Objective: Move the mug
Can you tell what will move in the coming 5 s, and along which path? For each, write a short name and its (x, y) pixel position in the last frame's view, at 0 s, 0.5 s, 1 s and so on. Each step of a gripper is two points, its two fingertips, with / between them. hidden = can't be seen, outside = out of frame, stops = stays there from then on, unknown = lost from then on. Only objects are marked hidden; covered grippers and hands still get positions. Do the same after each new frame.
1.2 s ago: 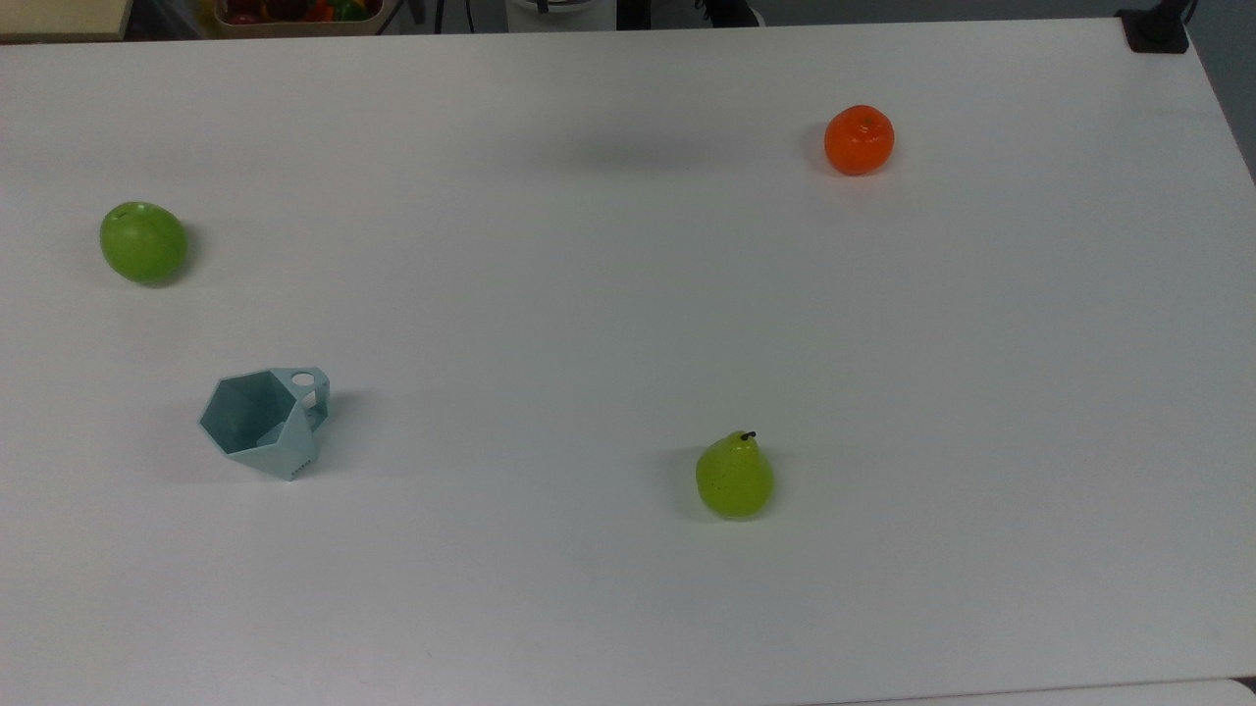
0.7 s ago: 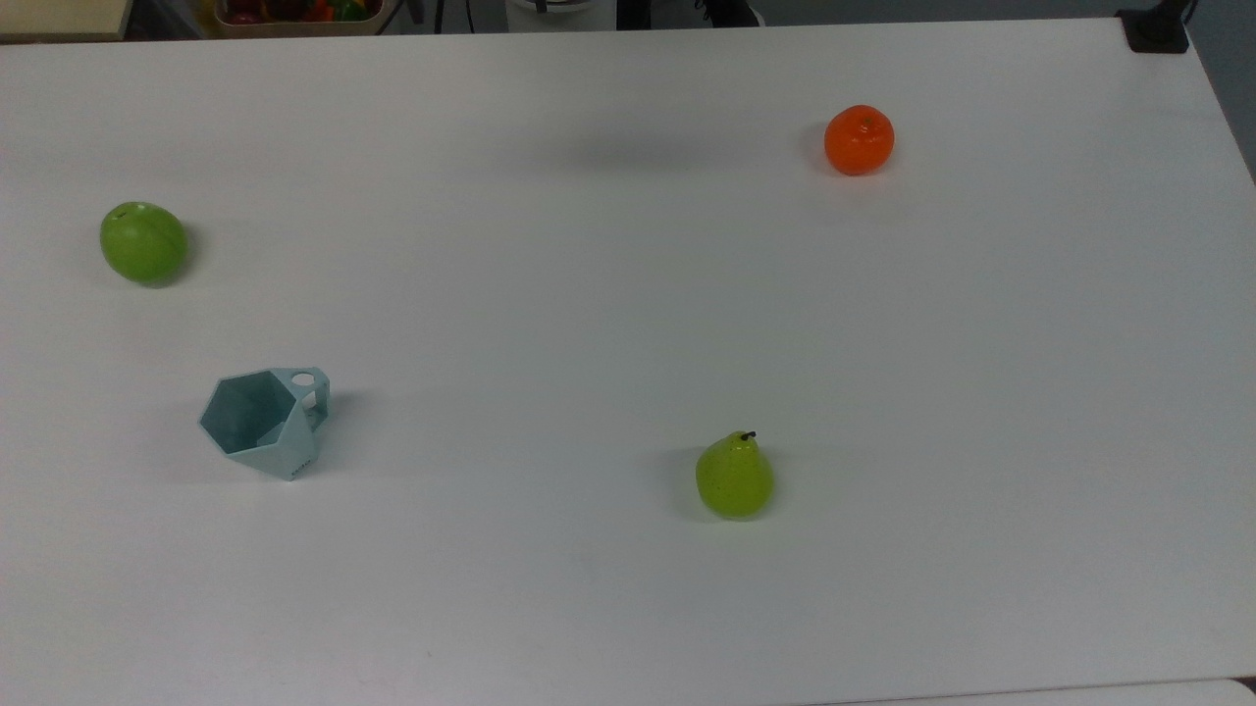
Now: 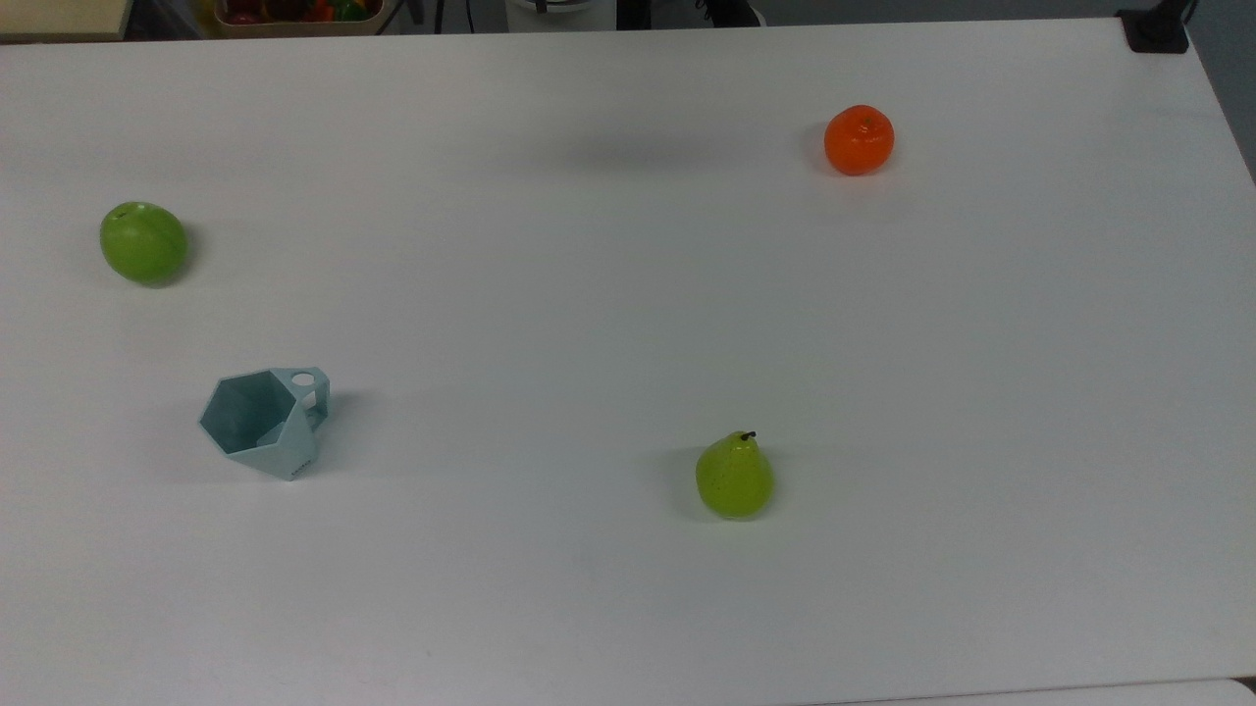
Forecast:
teal hexagonal mug: (265, 422) (265, 422) (265, 422) (265, 422) (265, 422) (265, 422) (265, 422) (264, 420) (255, 421) (241, 424) (228, 424)
gripper: (422, 16)/(533, 6) (417, 25)/(527, 16) (391, 75)/(491, 95) (352, 200)/(410, 248) (322, 299)/(361, 343) (314, 337)/(351, 380) (300, 360)/(336, 402) (300, 386)/(328, 419) (302, 404)/(321, 425) (304, 410)/(316, 423) (292, 412)/(305, 426)

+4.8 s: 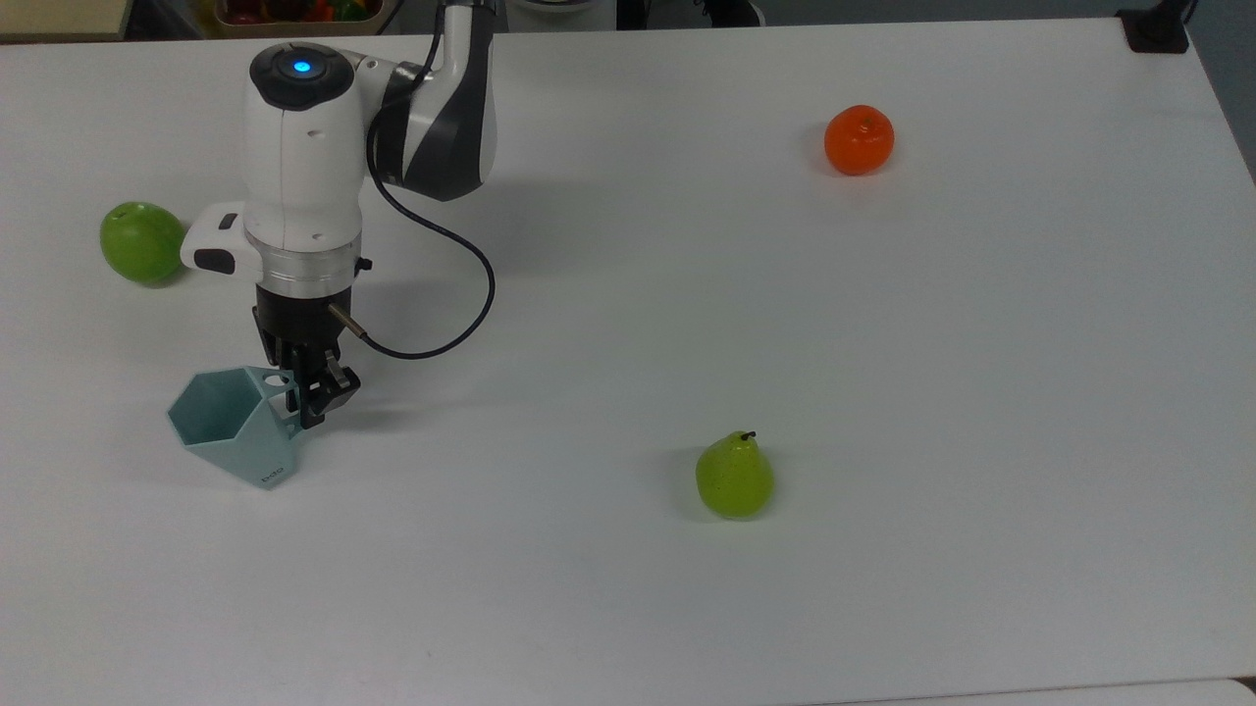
teal hexagonal mug: (238, 426) (224, 404) (276, 316) (409, 203) (469, 175) (493, 191) (501, 206) stops
gripper: (299, 411)/(312, 425) (276, 403)/(289, 417) (330, 296)/(350, 308) (433, 158)/(458, 161) (470, 127)/(492, 125) (483, 169)/(504, 167) (489, 187)/(509, 185) (468, 181)/(524, 173) (450, 143)/(532, 132) (459, 31)/(558, 21) outside

